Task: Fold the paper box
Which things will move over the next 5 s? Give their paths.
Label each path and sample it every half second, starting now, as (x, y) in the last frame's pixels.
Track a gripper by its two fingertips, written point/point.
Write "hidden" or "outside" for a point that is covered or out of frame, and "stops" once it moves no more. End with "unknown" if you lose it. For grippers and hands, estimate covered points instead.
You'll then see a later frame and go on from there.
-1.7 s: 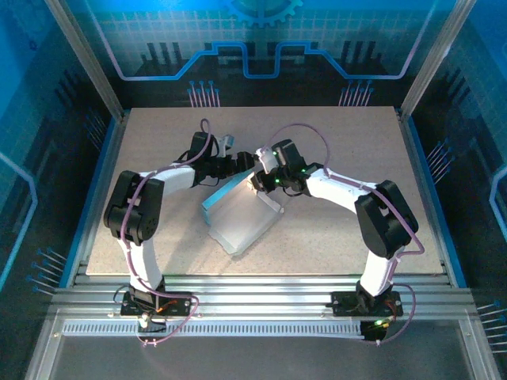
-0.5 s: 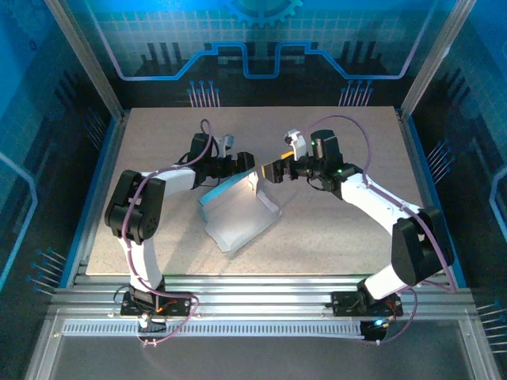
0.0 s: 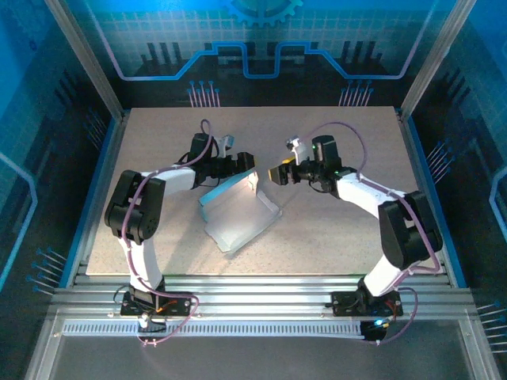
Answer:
robot's left gripper: (239, 168)/(255, 163) (239, 168)/(255, 163) (241, 168)/(256, 163) (243, 170)/(256, 164) (242, 171)/(256, 165) (240, 170)/(253, 164) (238, 169)/(253, 162) (237, 156)/(253, 151) (227, 160)/(246, 157) (226, 151)/(248, 153) (224, 148)/(246, 151)
robot's right gripper: (270, 171)/(283, 164) (261, 181)/(270, 173) (255, 181)/(261, 175) (249, 181)/(253, 176) (248, 177)/(250, 174) (247, 173)/(250, 171) (245, 173)/(250, 169) (249, 184)/(263, 175) (264, 184)/(287, 173) (276, 200)/(300, 190) (282, 208)/(305, 200)

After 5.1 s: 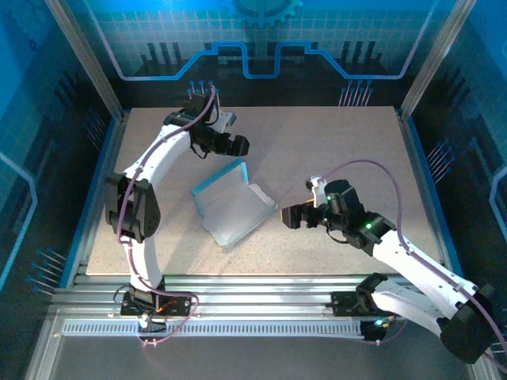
robot's left gripper: (224, 149)/(246, 151) (222, 154)/(244, 159) (233, 154)/(254, 162) (235, 158)/(251, 166) (236, 162)/(250, 169) (237, 162)/(249, 170) (237, 163)/(248, 169) (237, 162)/(247, 168) (238, 161)/(246, 167) (237, 164)/(245, 167) (220, 162)/(229, 161)
robot's right gripper: (284, 211)/(307, 203) (285, 215)/(306, 209) (285, 215)/(306, 209) (287, 217)/(307, 211) (288, 218)/(308, 211) (288, 219)/(308, 213) (288, 220)/(308, 214) (288, 220)/(308, 214) (288, 220)/(308, 214) (288, 219)/(308, 217) (281, 218)/(297, 220)

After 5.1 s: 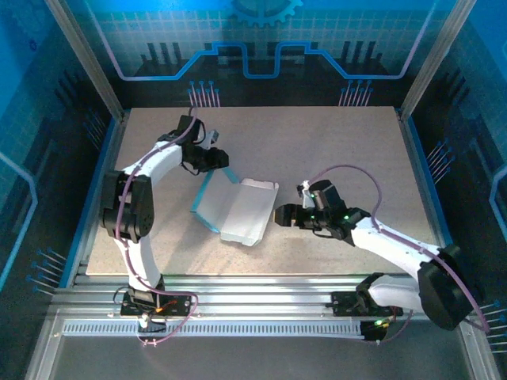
blue and white paper box: (234, 207) (234, 208) (237, 207) (246, 206) (273, 208) stops
robot's left gripper: (220, 166)/(227, 164) (218, 173)/(225, 169) (219, 174)/(226, 169) (222, 177)/(231, 170) (220, 152)/(233, 149) (228, 160)/(241, 160) (237, 179)/(252, 181) (238, 184)/(254, 187) (246, 166)/(263, 173) (255, 160)/(269, 169) (260, 160)/(272, 169)
robot's right gripper: (276, 216)/(292, 217) (268, 214)/(279, 215) (269, 211)/(273, 211) (281, 202)/(283, 202) (294, 188)/(296, 187) (292, 188)/(298, 184) (291, 195)/(307, 184) (300, 214)/(317, 206) (302, 219)/(317, 215) (304, 215)/(313, 214) (304, 216)/(312, 214)

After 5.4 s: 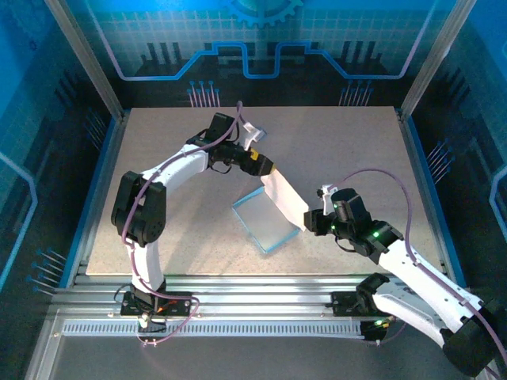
blue and white paper box: (273, 209) (273, 207) (264, 197) (264, 196) (264, 196) (265, 197) (265, 198) (266, 199) (266, 203) (270, 207) (269, 207)
robot's left gripper: (262, 159)/(274, 168) (251, 172)/(266, 180) (234, 186)/(252, 190) (231, 157)/(250, 165) (238, 148)/(253, 160) (244, 153)/(257, 163) (243, 155)/(253, 163) (241, 160)/(252, 167) (239, 166)/(250, 171) (237, 174)/(251, 180) (234, 176)/(246, 181)
robot's right gripper: (305, 215)/(311, 214) (307, 208)/(312, 207) (291, 180)/(300, 177) (299, 178)/(313, 173) (298, 192)/(310, 188) (298, 189)/(306, 187) (300, 187)/(305, 186) stops

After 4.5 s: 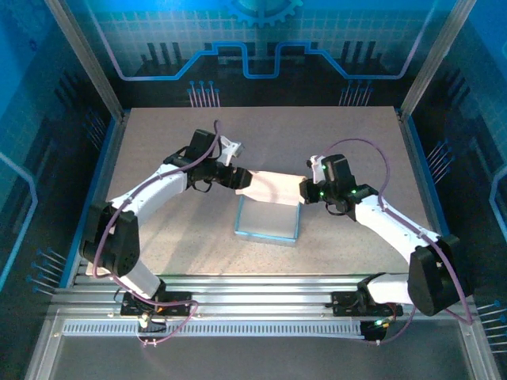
blue and white paper box: (270, 207) (269, 207) (269, 207) (270, 206) (273, 203) (275, 201) (275, 204) (275, 212) (275, 219) stops
robot's left gripper: (237, 174)/(251, 180) (234, 176)/(246, 181) (236, 176)/(242, 179) (239, 178)/(241, 179) (240, 180)/(242, 180) (243, 179)/(245, 179) (243, 181)/(245, 181) (243, 193)/(245, 194) (242, 209)/(244, 210) (241, 216)/(243, 216) (241, 216)/(244, 217)
robot's right gripper: (302, 187)/(305, 186) (302, 187)/(305, 187) (302, 187)/(305, 186) (301, 187)/(304, 187) (302, 180)/(306, 180) (302, 176)/(305, 176) (300, 180)/(304, 180) (301, 190)/(305, 191) (302, 205)/(306, 206) (301, 211)/(311, 211) (300, 224)/(316, 222)

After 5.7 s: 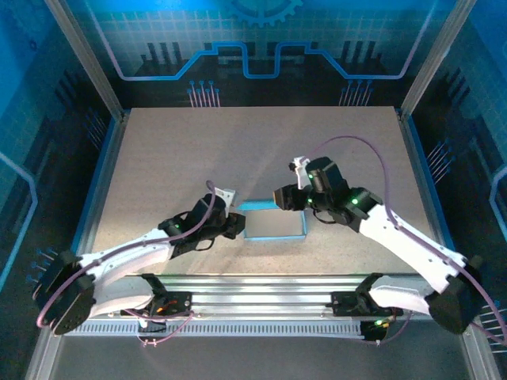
robot's left gripper: (238, 217)/(244, 219) (223, 216)/(231, 217) (231, 212)/(240, 212) (239, 224)/(249, 224) (247, 227)/(257, 226) (247, 225)/(258, 224) (244, 225)/(255, 224) (242, 228)/(254, 227) (245, 227)/(257, 226) stops
robot's right gripper: (277, 194)/(289, 191) (270, 203)/(279, 201) (274, 221)/(282, 219) (274, 225)/(281, 223) (274, 225)/(280, 223) (274, 229)/(280, 227) (271, 223)/(279, 220) (295, 219)/(307, 218) (295, 225)/(306, 225) (296, 225)/(308, 225) (298, 228)/(308, 229)

